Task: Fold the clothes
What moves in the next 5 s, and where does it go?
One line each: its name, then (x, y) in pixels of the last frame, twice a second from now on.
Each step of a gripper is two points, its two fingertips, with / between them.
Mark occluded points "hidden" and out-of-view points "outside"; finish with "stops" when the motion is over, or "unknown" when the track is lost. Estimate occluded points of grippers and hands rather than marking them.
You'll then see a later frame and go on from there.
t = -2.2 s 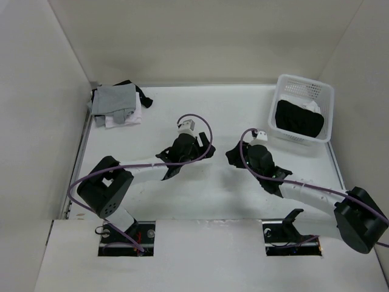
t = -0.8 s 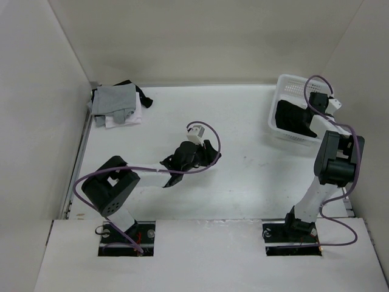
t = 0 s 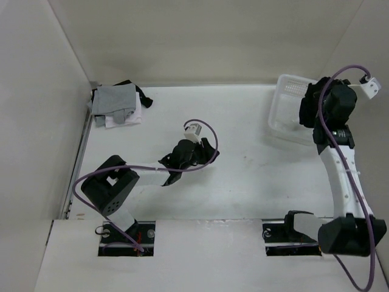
black tank top: (316, 105) (246, 114) (185, 159) (181, 175) (182, 171) (186, 150) (190, 149) (192, 156) (190, 141) stops
robot's left gripper: (212, 151)/(218, 152) (181, 130)/(187, 127) (145, 151)/(152, 143) (161, 157)/(171, 151) (167, 144)/(169, 143) (142, 113)/(144, 112) (111, 105)/(112, 105) (158, 97)/(160, 97) (157, 92)/(168, 87) (136, 158)/(144, 153) (127, 175)/(133, 168)
robot's right gripper: (327, 84)/(327, 84) (264, 80)/(264, 80) (224, 158)/(232, 159) (207, 158)/(217, 159) (216, 146)/(216, 146) (235, 117)/(235, 117) (257, 136)/(257, 136) (228, 112)/(228, 112) (230, 96)/(236, 100) (224, 168)/(228, 168) (225, 170)/(230, 170)

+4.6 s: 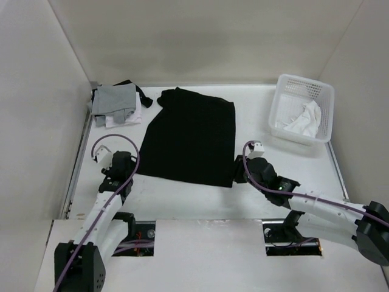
black tank top: (190, 139) (190, 139) (190, 139) (191, 139) (191, 139) (194, 136) (196, 140) (196, 149) (199, 94) (200, 79) (207, 132)
robot's left gripper: (123, 170)/(130, 162) (130, 174)/(135, 167) (132, 169)/(135, 167) (137, 162)/(138, 161) (141, 164)/(142, 163) (141, 163)/(142, 162) (117, 104)/(118, 104) (93, 78)/(95, 77) (134, 75)/(135, 74) (108, 26)/(109, 25) (149, 121)/(151, 120)
robot's right gripper: (224, 169)/(229, 169) (224, 171)/(229, 171) (221, 173)/(228, 173) (229, 183)/(238, 184) (227, 184)/(232, 185) (233, 181)/(233, 181) (304, 114)/(304, 114) (291, 81)/(291, 81) (245, 60)/(245, 60) (281, 1)/(281, 1) (261, 135)/(261, 135)

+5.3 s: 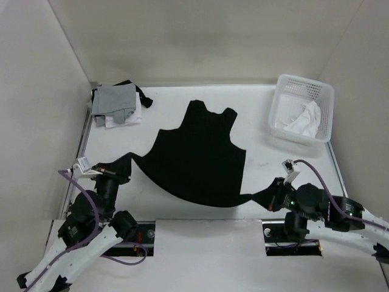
black tank top: (198, 158) (200, 155) (202, 143) (203, 138) (203, 136) (203, 136) (204, 136) (204, 136) (197, 145) (187, 163) (194, 177)
robot's left gripper: (129, 153)/(130, 153) (147, 137)/(148, 137) (153, 98)/(154, 97) (158, 98)/(163, 95) (155, 136)/(161, 132) (148, 158)/(154, 152) (152, 154)/(154, 152) (152, 152)/(153, 151) (145, 138)/(145, 137) (103, 131)/(104, 131) (141, 145)/(142, 144)
robot's right gripper: (250, 195)/(250, 195) (253, 161)/(253, 161) (258, 118)/(258, 118) (251, 106)/(255, 108) (242, 144)/(242, 144) (245, 166)/(252, 169) (241, 166)/(246, 169) (241, 166)/(244, 168) (242, 162)/(242, 162) (268, 154)/(268, 154) (247, 148)/(247, 148)

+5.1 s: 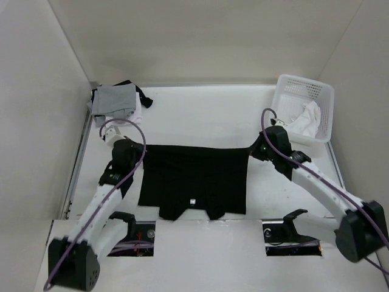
black tank top: (195, 180) (194, 160) (192, 159) (192, 164) (192, 166) (192, 167) (197, 167) (194, 167) (177, 167) (173, 167) (173, 167)
robot's left gripper: (140, 145)/(141, 144) (145, 120)/(146, 119) (137, 144)/(138, 143) (139, 165)/(139, 164) (133, 165)/(136, 162) (182, 168)/(186, 166) (183, 162)/(187, 160) (175, 152)/(179, 150) (139, 142)/(142, 139) (150, 146)/(152, 144) (164, 165)/(167, 163)
robot's right gripper: (247, 149)/(247, 149) (242, 123)/(242, 123) (247, 149)/(247, 149) (246, 173)/(246, 173) (245, 170)/(253, 175) (234, 162)/(241, 167) (236, 166)/(236, 166) (224, 153)/(224, 153) (164, 157)/(164, 157) (171, 161)/(172, 161) (176, 154)/(176, 154)

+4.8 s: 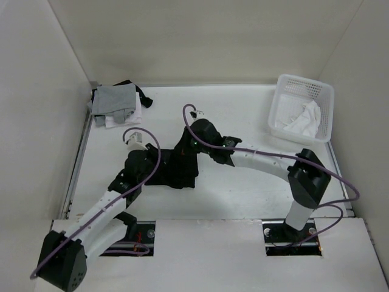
black tank top: (174, 167) (174, 167) (177, 164) (181, 164) (181, 164) (181, 164) (180, 165) (179, 165) (179, 165) (181, 165) (196, 164)
robot's left gripper: (165, 154)/(168, 152) (162, 168)/(165, 166) (150, 176)/(154, 172) (165, 166)/(169, 162) (163, 160)/(166, 157) (161, 164)/(164, 160) (162, 163)/(166, 158) (150, 167)/(153, 162) (145, 172)/(156, 163) (161, 162)/(167, 157) (182, 157)/(184, 156)
robot's right gripper: (175, 149)/(175, 149) (173, 149)/(173, 149) (186, 147)/(186, 147) (186, 149)/(186, 149) (170, 151)/(170, 151) (168, 149)/(169, 149) (181, 154)/(182, 154) (186, 171)/(188, 171) (184, 164)/(192, 165) (190, 167)/(199, 167) (198, 162)/(206, 162)

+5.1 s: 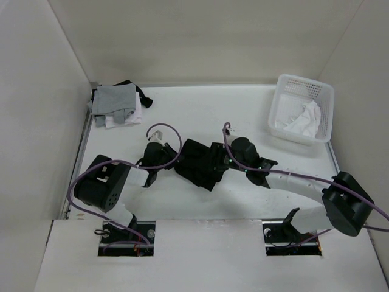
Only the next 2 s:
black tank top: (199, 164) (187, 106) (141, 101) (122, 100) (122, 100)
robot's left gripper: (182, 158)/(183, 157) (184, 95)/(185, 94) (100, 108)/(102, 97) (127, 112)/(133, 102) (196, 148)/(208, 145)
robot's right gripper: (196, 163)/(205, 163) (211, 148)/(220, 150) (211, 151)/(220, 153) (219, 155)/(219, 155) (232, 149)/(243, 152)

